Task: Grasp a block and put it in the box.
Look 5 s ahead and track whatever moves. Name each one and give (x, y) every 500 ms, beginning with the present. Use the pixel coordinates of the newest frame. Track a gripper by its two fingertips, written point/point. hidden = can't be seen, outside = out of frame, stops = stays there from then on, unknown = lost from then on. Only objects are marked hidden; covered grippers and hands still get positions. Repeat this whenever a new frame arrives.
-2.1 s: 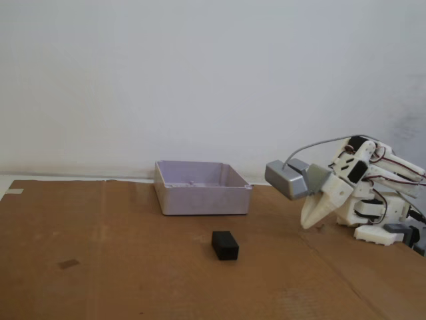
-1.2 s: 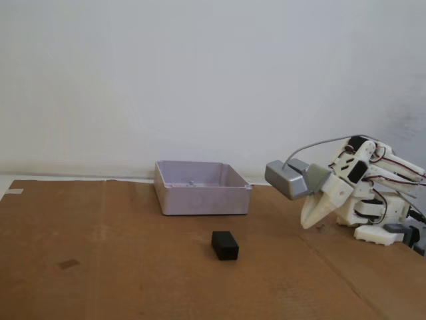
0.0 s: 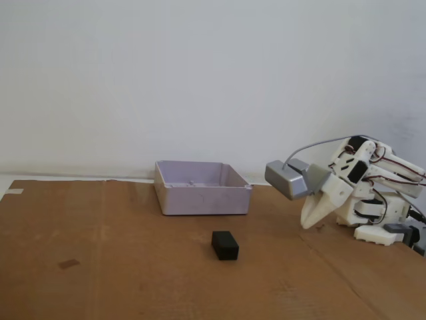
gripper: (301, 225)/(301, 225) (301, 225)/(301, 225) (301, 225)/(301, 225) (297, 223)/(297, 223) (299, 225)/(299, 225) (281, 207)/(281, 207) (264, 200)/(264, 200) (249, 204)/(249, 204) (227, 204)/(227, 204) (226, 213)/(226, 213) (225, 213)/(225, 213)

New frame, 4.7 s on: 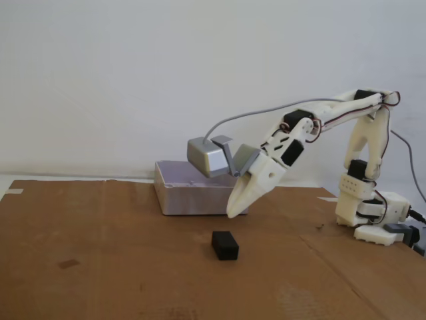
gripper: (225, 212)/(225, 212) (227, 214)/(227, 214) (238, 223)/(238, 223) (238, 223)/(208, 201) (241, 220)/(198, 188) (241, 219)/(198, 183) (245, 225)/(201, 190) (249, 231)/(199, 195) (242, 240)/(191, 205) (236, 244)/(185, 211) (235, 250)/(183, 219)

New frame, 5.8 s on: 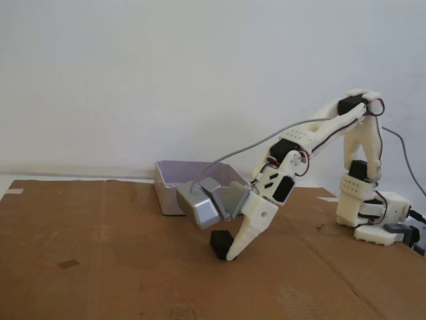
black block: (224, 245) (224, 245) (224, 245) (223, 244) (223, 244) (219, 238) (214, 230) (207, 209) (199, 180) (194, 161) (191, 148)
gripper: (228, 250)/(177, 217) (228, 250)/(177, 217) (227, 252)/(176, 220) (223, 257)/(188, 236) (221, 257)/(193, 240) (219, 256)/(192, 238) (213, 247)/(186, 229) (205, 223)/(178, 202) (194, 189)/(169, 166) (186, 164)/(163, 141) (182, 153)/(163, 131)

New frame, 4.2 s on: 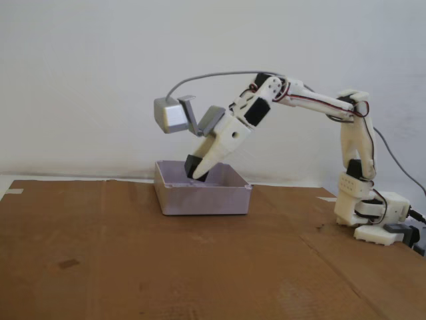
black block: (196, 168) (193, 156) (191, 146) (196, 146) (198, 157) (201, 169) (202, 179) (202, 185) (201, 187) (199, 191) (199, 191)
gripper: (191, 177)/(167, 154) (184, 158)/(162, 136) (183, 149)/(165, 128) (187, 145)/(172, 126) (195, 164)/(179, 147) (197, 176)/(180, 160) (194, 183)/(176, 168) (194, 191)/(175, 176) (194, 191)/(175, 175) (195, 188)/(167, 165) (193, 184)/(163, 158)

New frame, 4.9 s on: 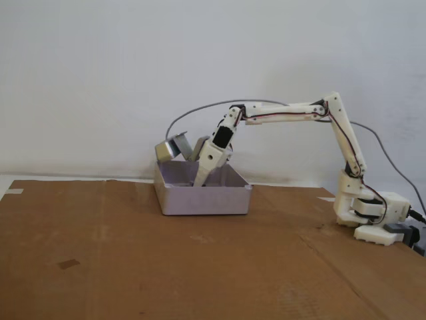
gripper: (195, 187)/(165, 162) (179, 165)/(151, 133) (167, 138)/(143, 99) (163, 115)/(143, 69) (159, 119)/(147, 93) (160, 118)/(160, 117) (160, 118)/(160, 117) (163, 123)/(163, 123) (177, 125)/(176, 124) (217, 106)/(216, 106) (245, 112)/(245, 111)

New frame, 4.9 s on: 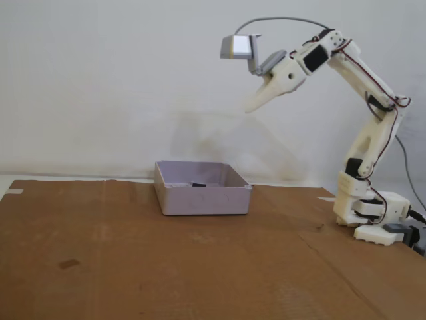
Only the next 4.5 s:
gripper: (241, 110)/(241, 109) (250, 122)/(250, 122) (267, 139)/(267, 139) (276, 153)/(276, 152) (278, 166)/(278, 166) (277, 181)/(277, 180) (277, 196)/(276, 196) (279, 205)/(279, 204) (296, 221)/(296, 220) (296, 221)/(296, 220)

